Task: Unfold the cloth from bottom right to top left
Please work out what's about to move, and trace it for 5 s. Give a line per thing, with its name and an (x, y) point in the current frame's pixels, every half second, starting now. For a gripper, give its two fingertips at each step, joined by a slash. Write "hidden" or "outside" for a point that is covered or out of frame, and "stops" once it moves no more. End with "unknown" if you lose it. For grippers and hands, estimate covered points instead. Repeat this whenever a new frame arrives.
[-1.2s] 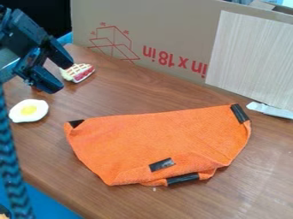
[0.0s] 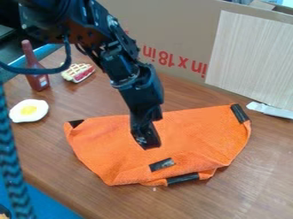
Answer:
orange cloth with black tabs: (161, 143) (161, 143) (161, 143) (161, 143) (161, 143) (161, 143) (161, 144) (160, 143) (159, 138) (160, 125) (158, 115)
black robot gripper: (153, 146)/(158, 118) (156, 157)/(160, 130) (159, 167)/(161, 141) (162, 178)/(163, 152) (163, 178)/(165, 160) (164, 175)/(167, 166) (161, 165)/(166, 161) (153, 141)/(158, 138) (142, 108)/(147, 104) (142, 81)/(147, 78) (139, 61)/(144, 58)

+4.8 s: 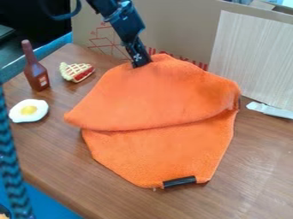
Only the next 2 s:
orange cloth with black tabs: (160, 116) (156, 115) (156, 115) (155, 114) (154, 113)
black robot gripper: (141, 65)/(146, 63) (138, 56)/(142, 53) (138, 56)/(142, 53) (139, 53)/(144, 48) (139, 53)/(145, 45)

